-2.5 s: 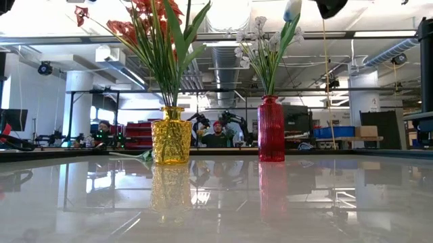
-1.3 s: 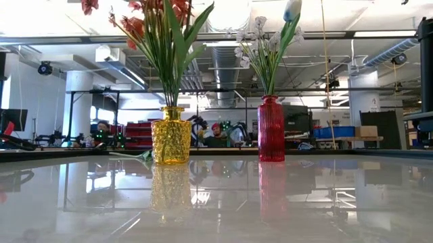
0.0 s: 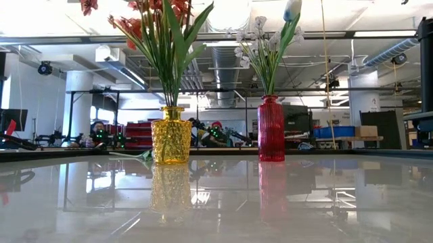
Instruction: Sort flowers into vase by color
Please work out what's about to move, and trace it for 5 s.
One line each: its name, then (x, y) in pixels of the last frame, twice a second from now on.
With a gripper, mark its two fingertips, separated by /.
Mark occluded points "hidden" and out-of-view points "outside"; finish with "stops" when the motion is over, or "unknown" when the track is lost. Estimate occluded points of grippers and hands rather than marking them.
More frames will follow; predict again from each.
bunch of small white flowers: hidden hidden hidden (287, 24) (282, 29) (279, 32) (276, 32) (272, 30) (271, 28) (268, 30) (267, 30)
red ribbed glass vase: (271, 130) (271, 130) (271, 130) (271, 130) (271, 130) (271, 130) (270, 130) (265, 130) (262, 130) stops
bunch of small white flowers: (265, 54) (265, 54) (265, 54) (264, 54) (262, 54) (260, 54) (257, 54) (252, 51) (248, 48) stops
blue and white tulip: (285, 41) (285, 41) (285, 42) (285, 43) (285, 46) (286, 47) (285, 48) (279, 47) (271, 47) (268, 47) (267, 46)
robot's left gripper: outside outside outside outside outside outside outside outside outside outside (88, 1)/outside
robot's right gripper: outside outside outside (272, 7)/(272, 7) (270, 17)/(270, 18) (268, 19)/(269, 19) (267, 12)/(267, 13) (262, 10)/(262, 10) (264, 6)/(264, 6) (260, 7)/(260, 8) outside

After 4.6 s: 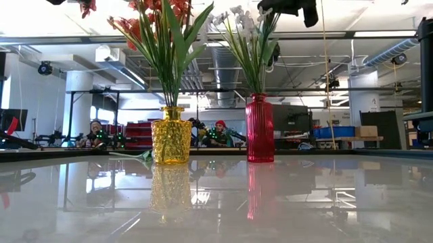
robot's left gripper: outside (89, 0)/outside outside outside outside outside outside outside outside outside (133, 12)/outside
robot's right gripper: (260, 7)/(260, 8) outside (255, 4)/(255, 4) (257, 2)/(257, 2) (255, 8)/(255, 8) (251, 18)/(251, 18) (251, 13)/(251, 13) stops

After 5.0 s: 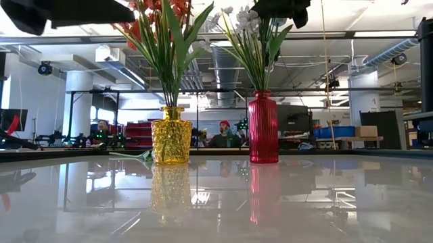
bunch of small white flowers: (267, 37) (267, 37) (267, 37) (270, 36) (272, 38) (274, 40) (275, 41) (278, 43) (281, 46) stops
red ribbed glass vase: (263, 128) (263, 128) (262, 128) (265, 128) (265, 128) (268, 127) (277, 127) (284, 127) stops
bunch of small white flowers: (246, 43) (245, 41) (246, 41) (249, 39) (250, 38) (252, 38) (258, 36) (263, 37) (267, 38) stops
blue and white tulip: (273, 44) (274, 43) (274, 43) (276, 41) (277, 42) (277, 42) (283, 41) (288, 41) (293, 42) stops
robot's left gripper: (135, 15)/outside outside (150, 14)/outside (179, 5)/outside outside outside outside (213, 1)/outside (212, 3)/outside (211, 5)/outside (208, 1)/outside
robot's right gripper: (251, 14)/(252, 15) (251, 13)/(251, 14) (251, 13)/(251, 14) (256, 14)/(256, 14) (257, 19)/(257, 20) (258, 22)/(258, 23) (260, 32)/(260, 32) (264, 45)/(265, 45) (268, 54)/(268, 54) stops

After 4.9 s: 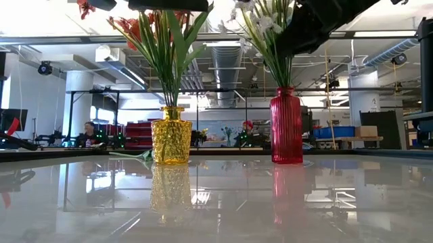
white tulip: (142, 157) (142, 157) (142, 157) (142, 157) (142, 157) (142, 157) (142, 157) (142, 157) (141, 157) (141, 157) (150, 146)
robot's left gripper: (210, 4)/outside outside outside outside outside (137, 28)/(140, 25) (141, 67)/(141, 66) (133, 121)/(129, 119) (136, 153)/(129, 155) (130, 160)/(127, 161) (130, 151)/(130, 151)
robot's right gripper: (268, 52)/(269, 56) (269, 42)/(271, 50) (276, 29)/(278, 41) (287, 16)/(287, 33) (295, 8)/(293, 28) (294, 8)/(293, 29) (294, 8)/(293, 29) (294, 8)/(293, 29) (294, 7)/(292, 28) (294, 7)/(292, 28) (297, 1)/(295, 25)

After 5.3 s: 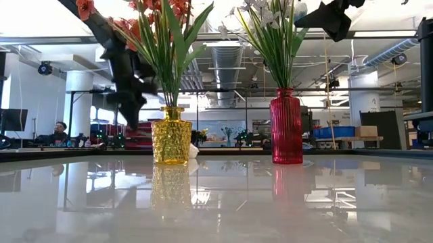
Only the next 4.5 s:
white tulip: (156, 140) (142, 153) (139, 156) (140, 155) (140, 149) (141, 123) hidden hidden hidden hidden
robot's left gripper: (135, 130)/(135, 130) (122, 112)/(122, 112) (140, 136)/(140, 136) (138, 160)/(136, 162) (137, 157)/(137, 157) (142, 122)/(142, 122) (154, 61)/(154, 61) outside outside outside
robot's right gripper: outside/(296, 23) outside/(296, 23) outside/(296, 23) outside/(296, 23) outside/(296, 23) outside/(296, 23) outside/(296, 22) outside/(302, 13) outside outside

